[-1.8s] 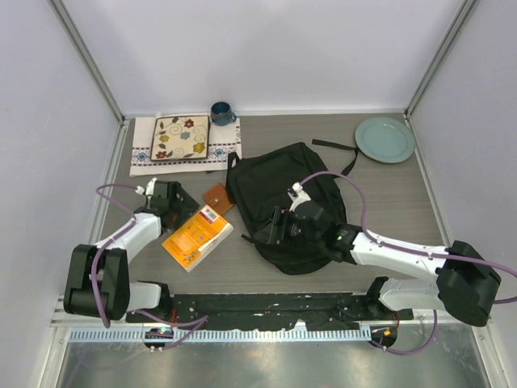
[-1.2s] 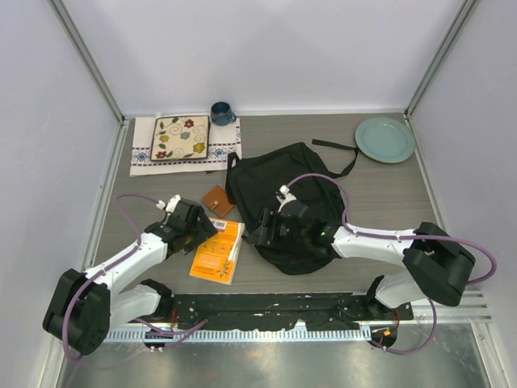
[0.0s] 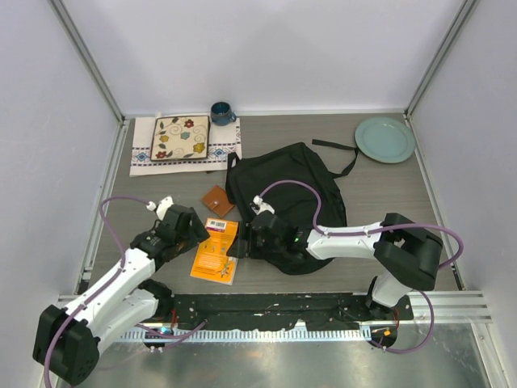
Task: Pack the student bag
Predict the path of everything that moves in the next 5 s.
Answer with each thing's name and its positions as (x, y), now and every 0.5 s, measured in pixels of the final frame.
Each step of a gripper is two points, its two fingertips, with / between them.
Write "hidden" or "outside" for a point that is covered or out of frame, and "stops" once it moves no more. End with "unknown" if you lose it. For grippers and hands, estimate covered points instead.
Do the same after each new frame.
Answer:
robot's left gripper: (187, 244)/(206, 232) (191, 237)/(212, 226) (198, 217)/(219, 207) (187, 199)/(212, 191) (160, 202)/(189, 192) (150, 210)/(179, 198) (170, 234)/(198, 224) (189, 252)/(214, 241) (197, 248)/(215, 237) (199, 245)/(206, 241) (199, 243)/(202, 241)
robot's right gripper: (228, 253)/(244, 254) (227, 254)/(243, 254) (227, 244)/(243, 245) (233, 243)/(250, 244) (232, 243)/(250, 244) (232, 245)/(250, 247) (227, 250)/(245, 251) (228, 261)/(246, 263) (221, 264)/(233, 266) (227, 264)/(234, 265) (228, 264)/(232, 264)

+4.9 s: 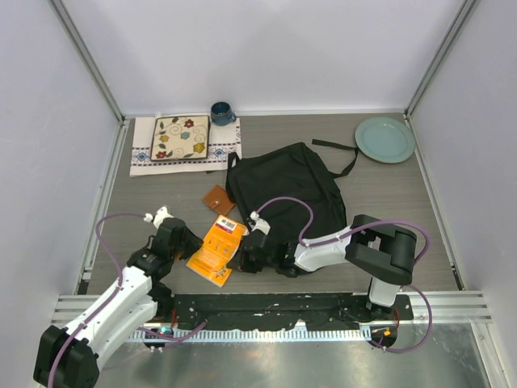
orange book: (217, 251) (217, 251) (219, 243) (224, 224) (239, 216) (253, 212) (250, 208) (241, 184) (252, 180) (258, 180) (292, 185)
robot's left gripper: (200, 243)/(203, 241) (199, 246)/(201, 244) (195, 250)/(205, 243) (189, 226)/(209, 213) (219, 201)/(236, 198) (249, 199)/(252, 201) (244, 195)/(246, 195) (229, 175)/(231, 174) (241, 170)/(243, 169) (250, 173)/(251, 171) (247, 182)/(253, 175)
robot's right gripper: (229, 264)/(231, 264) (225, 260)/(232, 260) (227, 258)/(228, 258) (231, 240)/(232, 240) (260, 226)/(261, 226) (271, 225)/(271, 224) (288, 200)/(309, 197) (287, 218)/(297, 226) (275, 201)/(277, 213) (271, 192)/(270, 201) (276, 198)/(276, 199)

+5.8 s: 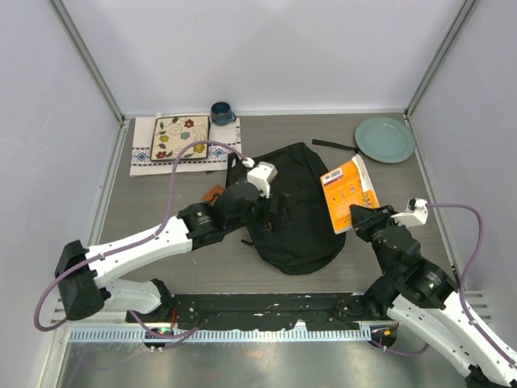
orange book: (350, 194) (381, 200) (389, 204) (387, 207) (387, 210) (378, 213) (337, 223) (308, 222) (293, 207) (286, 195) (285, 194)
robot's left gripper: (266, 207)/(293, 217) (290, 216)/(314, 236) (307, 232)/(326, 254) (313, 248)/(322, 260) (316, 249)/(316, 249) (290, 190)/(290, 190) (288, 176)/(288, 176) (299, 184)/(299, 184) (304, 187)/(304, 187) (305, 191)/(305, 191) (304, 193)/(304, 193)
robot's right gripper: (352, 206)/(355, 208) (385, 212)/(388, 215) (389, 218)/(392, 221) (386, 221)/(389, 223) (386, 223)/(389, 225) (386, 226)/(389, 228) (342, 232)/(344, 234) (311, 225)/(313, 227) (298, 210)/(299, 212) (281, 194)/(285, 205) (292, 214)/(296, 221)

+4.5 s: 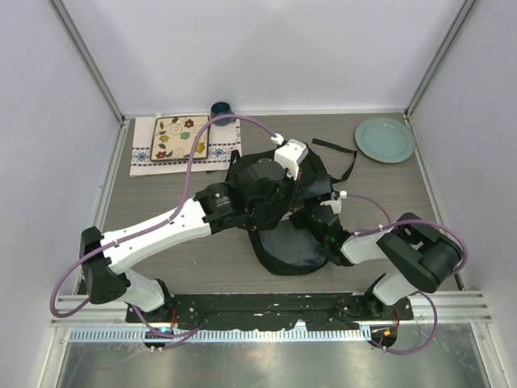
robot's left gripper: (305, 191)/(305, 191) (304, 193)/(304, 193) (304, 194)/(304, 194) (302, 199)/(302, 199) (313, 208)/(314, 209) (279, 207)/(305, 220) (229, 210)/(257, 211) (235, 217)/(260, 215) (237, 220)/(262, 218) (241, 227)/(265, 223) (237, 224)/(262, 221)
robot's right gripper: (282, 195)/(286, 206) (294, 216)/(296, 220) (290, 217)/(290, 217) (290, 215)/(292, 218) (336, 210)/(344, 220) (349, 224)/(360, 236) (330, 239)/(342, 251) (324, 240)/(327, 243) (331, 231)/(332, 232) (326, 214)/(340, 221) (314, 222)/(326, 227)

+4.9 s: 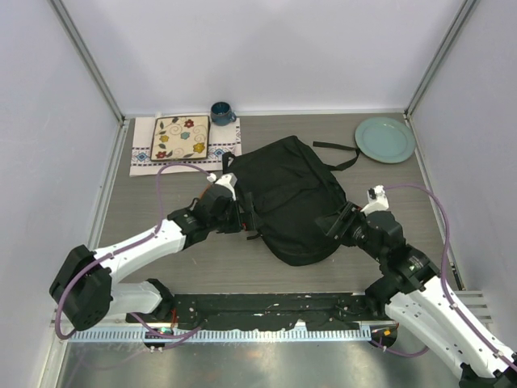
robot's left gripper: (238, 224)/(262, 221) (233, 223)/(258, 220) (232, 223)/(257, 220) (231, 223)/(256, 220) (231, 223)/(256, 220) (231, 224)/(256, 220) (231, 225)/(257, 221) (230, 221)/(255, 217) (241, 219)/(257, 212) (255, 212)/(256, 212) (256, 211)/(257, 210)
robot's right gripper: (316, 220)/(328, 225) (284, 241)/(294, 242) (274, 251)/(288, 251) (273, 246)/(287, 244) (278, 250)/(293, 243) (282, 247)/(289, 241) (285, 245)/(286, 245) (282, 235)/(292, 230) (268, 257)/(278, 255) (257, 243)/(269, 248) (257, 242)/(268, 250)

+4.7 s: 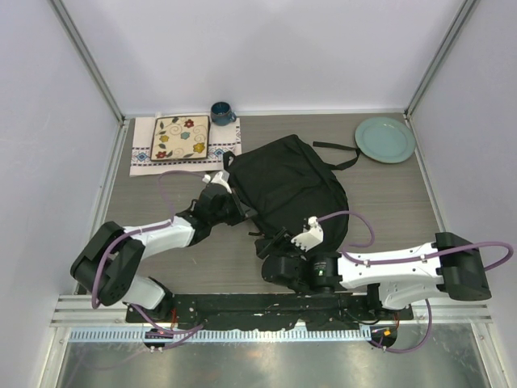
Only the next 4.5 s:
robot's left gripper: (255, 213)/(256, 212) (256, 211)/(257, 211) (256, 211)/(258, 211) (256, 211)/(257, 211) (254, 212)/(256, 211) (254, 211)/(255, 211) (249, 212)/(250, 211) (232, 212)/(248, 209) (235, 238)/(253, 231) (264, 231)/(266, 230)
robot's right gripper: (258, 242)/(270, 250) (257, 234)/(267, 243) (252, 226)/(260, 235) (253, 225)/(260, 234) (262, 227)/(267, 233) (270, 229)/(270, 229) (286, 246)/(287, 246) (281, 258)/(281, 258) stops

